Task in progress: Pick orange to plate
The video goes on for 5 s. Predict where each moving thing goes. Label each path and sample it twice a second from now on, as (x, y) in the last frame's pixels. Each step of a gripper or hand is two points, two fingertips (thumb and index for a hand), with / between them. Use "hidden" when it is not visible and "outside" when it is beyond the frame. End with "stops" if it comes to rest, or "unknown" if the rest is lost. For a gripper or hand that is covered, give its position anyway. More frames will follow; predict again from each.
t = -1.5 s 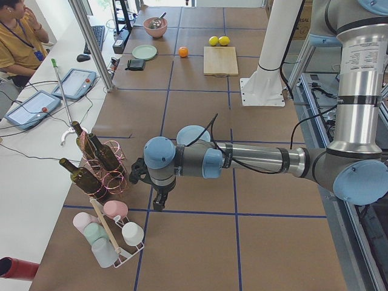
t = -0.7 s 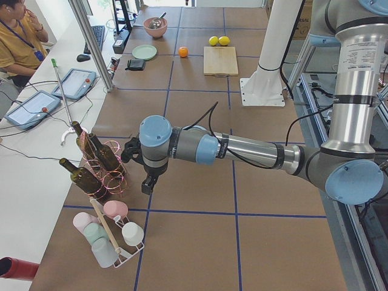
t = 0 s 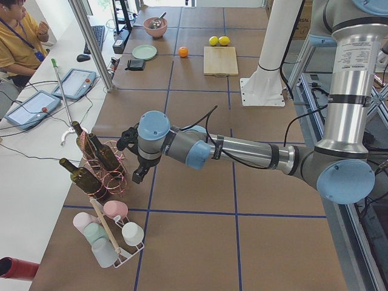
light blue plate: (193, 138) (193, 138) (193, 138) (193, 138) (193, 138) (193, 138) (188, 130) (182, 119) (178, 109) (179, 100) (180, 91)
left gripper: (136, 183)/(138, 180) (159, 171)/(160, 168) (182, 160)/(183, 156) (194, 154)/(194, 150) (193, 153)/(193, 151) (192, 153)/(192, 151) (189, 144)/(189, 143) (183, 132)/(183, 131) (180, 121)/(180, 119) (181, 111)/(181, 109) (183, 101)/(183, 99)
human hand on the right: (40, 25)/(42, 22) (45, 33)/(48, 30) (50, 40)/(54, 38) (53, 44)/(57, 42) stops

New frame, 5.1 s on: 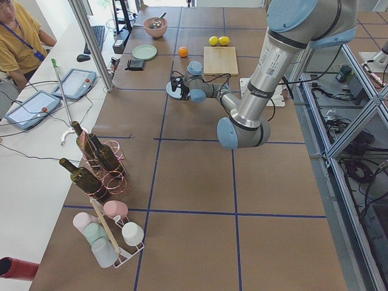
left gripper: (183, 98)/(183, 96) (171, 117)/(172, 114) (159, 135)/(161, 132) (156, 163)/(158, 160) (180, 218)/(181, 215) (181, 219)/(182, 215) stops
right gripper: outside outside outside (182, 18)/(182, 15) (180, 25)/(180, 22) (182, 36)/(182, 32) (184, 47)/(184, 43) (185, 52)/(184, 49) stops

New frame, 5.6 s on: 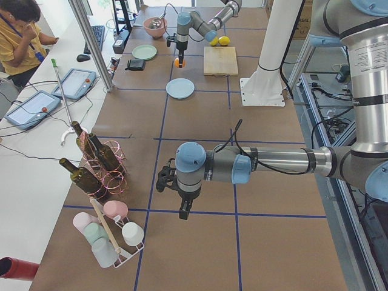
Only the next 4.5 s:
orange: (179, 62) (180, 75) (181, 87) (180, 86) (177, 86) stops
left gripper: (183, 219)/(184, 216) (183, 220)/(184, 216) (183, 220)/(184, 217) (185, 222)/(186, 218) (186, 221)/(187, 217) (186, 218)/(187, 215) (186, 214)/(187, 211) (186, 212)/(187, 209) stops
right gripper: (180, 67)/(181, 62) (181, 80)/(182, 74) (182, 91)/(182, 85) (178, 88)/(179, 82) (172, 61)/(172, 56) (171, 35)/(171, 31) (186, 17)/(186, 14) (193, 9)/(193, 6) stops

